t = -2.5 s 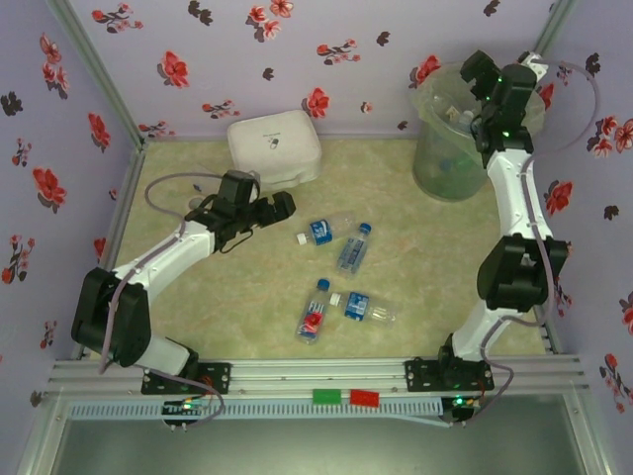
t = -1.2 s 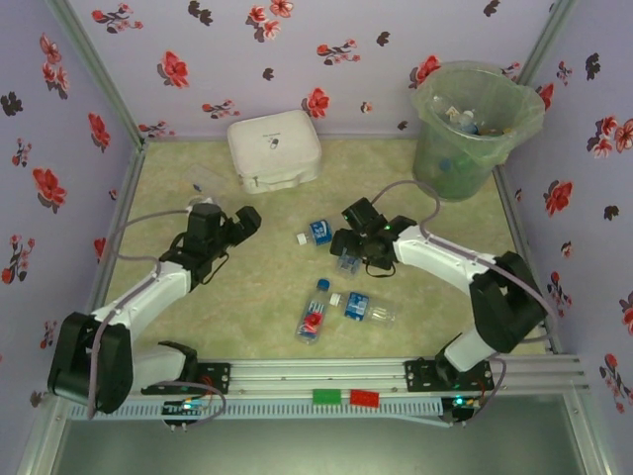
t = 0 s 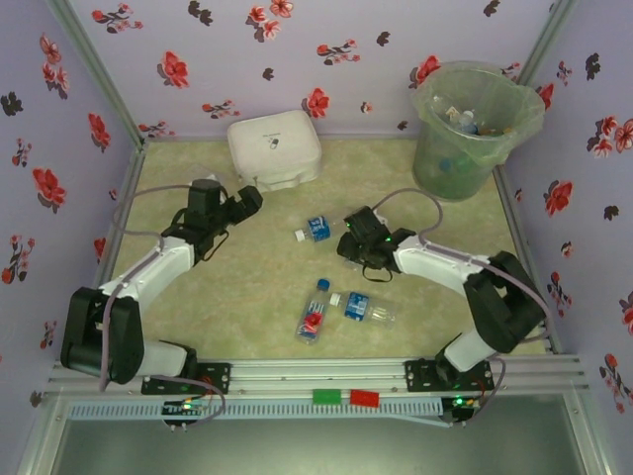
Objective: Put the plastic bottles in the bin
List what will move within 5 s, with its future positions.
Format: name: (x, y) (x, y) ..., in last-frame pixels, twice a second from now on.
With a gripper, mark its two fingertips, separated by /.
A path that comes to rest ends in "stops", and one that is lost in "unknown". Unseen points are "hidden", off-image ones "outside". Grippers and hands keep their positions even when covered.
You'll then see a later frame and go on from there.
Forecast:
clear bottle with blue cap: (358, 243) (412, 160) (458, 109) (489, 86) (470, 94) (462, 94) stops
white-capped bottle with blue label: (325, 227) (326, 228) (326, 229) (326, 229) (326, 229) (326, 229) (326, 229) (326, 229) (326, 227) (321, 208) (316, 191)
robot's left gripper: (228, 211)/(255, 195) (228, 215)/(253, 198) (254, 217)/(282, 207) (275, 224)/(305, 225) (283, 208)/(314, 215) (296, 198)/(324, 210) (303, 210)/(326, 224) (307, 221)/(327, 235) (313, 228)/(329, 239) (312, 223)/(325, 229) (309, 196)/(322, 196)
robot's right gripper: (346, 247)/(363, 253) (389, 178)/(403, 188) (450, 79)/(459, 93) (468, 67)/(475, 89) (468, 65)/(478, 97) (432, 90)/(449, 119) (375, 194)/(403, 212) (373, 225)/(400, 244) (372, 222)/(399, 241) (369, 202)/(394, 221) (340, 168)/(357, 184)

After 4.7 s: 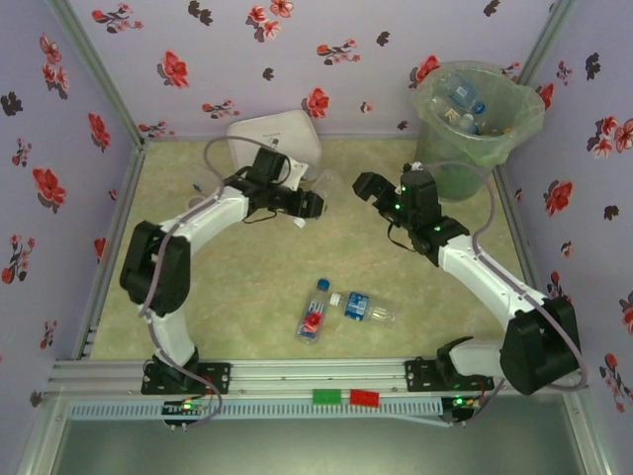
white-capped bottle with blue label: (318, 197) (315, 187) (328, 194) (333, 197) (408, 132) (462, 102) (463, 111) (462, 118) stops
robot's left gripper: (309, 205)/(322, 208) (311, 198)/(323, 197) (323, 203)/(334, 203) (318, 205)/(338, 205) (267, 197)/(289, 186) (260, 210)/(286, 200) (259, 215)/(286, 206) (259, 217)/(286, 208) (276, 245)/(306, 244) (288, 302)/(318, 315) (292, 312)/(320, 332)
robot's right gripper: (359, 182)/(382, 200) (330, 167)/(347, 181) (327, 171)/(340, 182) (331, 174)/(342, 182) (412, 109)/(424, 121) (490, 72)/(504, 88) (484, 67)/(503, 88) (485, 65)/(512, 94) (408, 140)/(441, 158) (357, 233)/(390, 244) (351, 235)/(383, 248)

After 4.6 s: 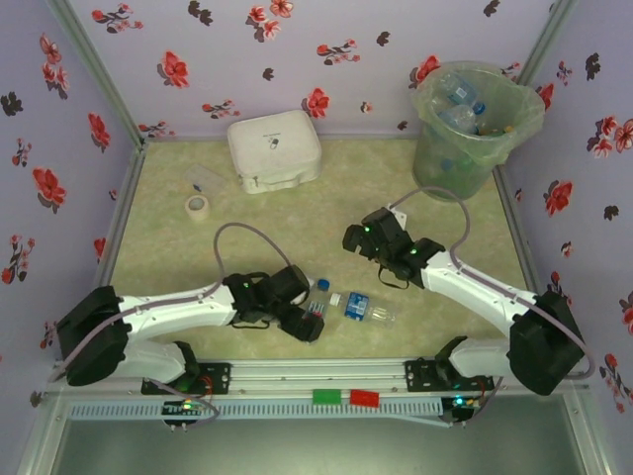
Fiji bottle with red flower: (314, 313) (315, 311) (312, 309) (296, 246) (319, 199) (328, 202) (347, 190) (441, 121) (501, 100) (505, 100) (497, 102)
robot's left gripper: (287, 311)/(317, 327) (290, 312)/(317, 332) (294, 315)/(308, 325) (282, 264)/(296, 267) (315, 216)/(327, 219) (323, 221)/(335, 224) (311, 213)/(338, 220) (293, 200)/(321, 201) (282, 222)/(309, 219) stops
robot's right gripper: (353, 236)/(386, 248) (351, 235)/(383, 248) (352, 238)/(384, 250) (333, 226)/(363, 236) (313, 196)/(338, 204) (321, 190)/(335, 197) (343, 179)/(354, 186) (442, 98)/(454, 110) (514, 83)/(524, 98) (505, 79)/(519, 91) (495, 83)/(511, 94)

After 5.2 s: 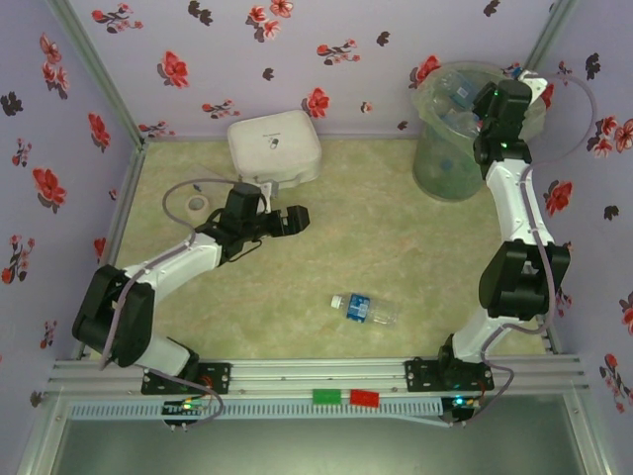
Fiji bottle with red flower: (494, 103) (490, 110) (486, 114) (484, 115) (484, 116) (484, 116) (484, 116) (484, 116) (484, 116) (484, 116) hidden
white-capped bottle with blue label: (366, 309) (366, 309) (366, 309) (366, 309) (366, 309) (366, 310) (366, 311) (365, 311) (371, 265) (390, 151) (469, 66)
robot's left gripper: (279, 220)/(306, 215) (279, 218)/(306, 214) (274, 215)/(301, 210) (263, 212)/(290, 204) (258, 229)/(284, 219) (258, 226)/(284, 215) (257, 225)/(284, 215) (257, 225)/(284, 215) (252, 223)/(279, 212) (247, 217)/(274, 206) (240, 216)/(267, 204)
robot's right gripper: (494, 90)/(509, 101) (488, 84)/(517, 109) (484, 89)/(516, 113) (417, 165)/(451, 181) (349, 271)/(384, 269) (344, 311)/(377, 293) (351, 320)/(380, 299) (356, 319)/(377, 303) (350, 297)/(368, 286) (375, 156)/(397, 155) (450, 70)/(473, 77)

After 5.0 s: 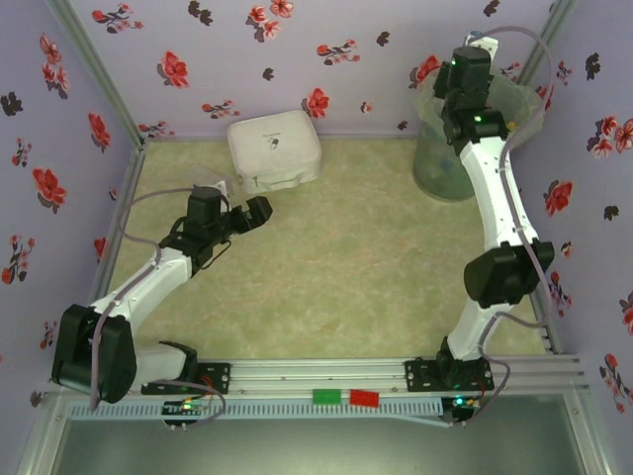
white-capped bottle with blue label: (469, 66) (472, 68) (476, 70) (480, 72) (479, 102) (479, 108) stops
robot's left gripper: (240, 216)/(267, 204) (237, 219)/(263, 207) (240, 222)/(266, 209) (239, 218)/(266, 205) (241, 218)/(266, 204) (240, 211)/(266, 197) (233, 209)/(260, 197) (190, 213)/(224, 204) (171, 221)/(206, 216) (172, 227)/(207, 224) (175, 222)/(209, 219)
robot's right gripper: (451, 70)/(474, 76) (491, 66)/(512, 71) (462, 81)/(482, 82) (469, 73)/(489, 70) (459, 80)/(494, 74) (389, 86)/(426, 73) (334, 147)/(370, 131) (384, 215)/(420, 210) (432, 223)/(467, 229) (432, 221)/(466, 228) (433, 216)/(467, 225)

